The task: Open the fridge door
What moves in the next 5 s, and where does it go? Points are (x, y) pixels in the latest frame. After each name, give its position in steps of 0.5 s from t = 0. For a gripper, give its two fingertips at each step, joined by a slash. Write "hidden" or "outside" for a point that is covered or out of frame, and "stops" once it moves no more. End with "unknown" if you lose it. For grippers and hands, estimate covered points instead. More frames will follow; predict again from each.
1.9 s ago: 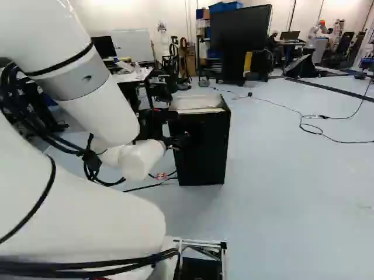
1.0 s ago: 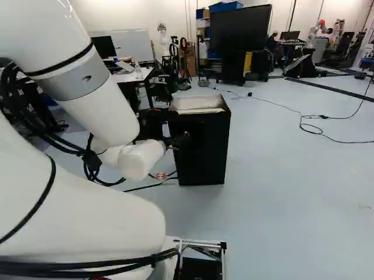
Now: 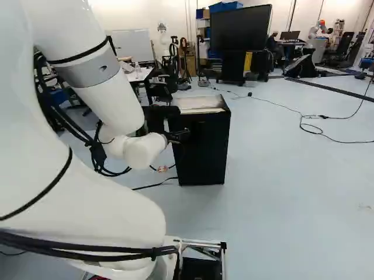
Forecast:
robot's right gripper: (161, 130)/(186, 130) (159, 127)/(184, 127) (156, 124)/(180, 125) (155, 122)/(177, 124) (153, 120)/(174, 124) (150, 120)/(171, 126) (148, 120)/(168, 127) (147, 119)/(165, 128) (150, 123)/(166, 132) (155, 120)/(169, 131) (162, 118)/(173, 130)

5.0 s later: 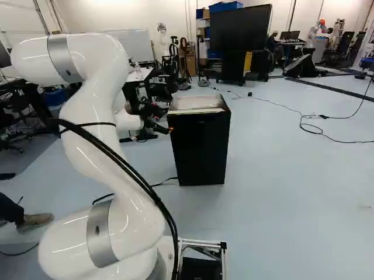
black mini fridge door: (200, 149) (200, 149) (200, 152) (201, 155) (203, 158) (205, 161) (210, 165) (217, 169) (221, 169) (227, 170) (234, 169)
robot's right gripper: (162, 118)/(173, 130) (170, 117)/(179, 130) (176, 118)/(185, 132) (180, 121)/(190, 135) (186, 124)/(195, 140) (194, 128)/(202, 145) (204, 132)/(211, 151) (213, 137)/(219, 159) (222, 142)/(227, 165) (233, 141)/(236, 165) (242, 138)/(243, 161)

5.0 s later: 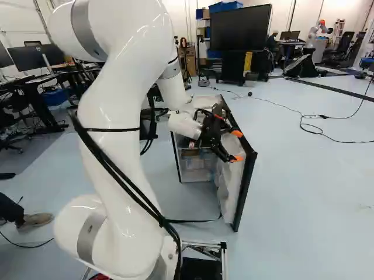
black mini fridge door: (234, 169) (241, 169) (247, 167) (250, 166) stops
robot's right gripper: (242, 138)/(243, 161) (252, 136)/(249, 159) (262, 137)/(256, 160) (272, 135)/(265, 158) (269, 134)/(264, 157) (256, 128)/(259, 150) (240, 125)/(249, 144) (227, 125)/(242, 141) (216, 127)/(235, 140) (211, 128)/(231, 139) (206, 128)/(227, 138)

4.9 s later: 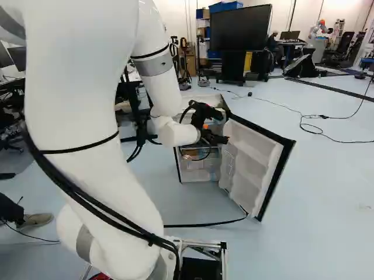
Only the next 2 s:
robot's right gripper: (208, 128)/(228, 138) (198, 127)/(219, 135) (181, 128)/(204, 133) (167, 131)/(193, 133) (161, 133)/(187, 134)

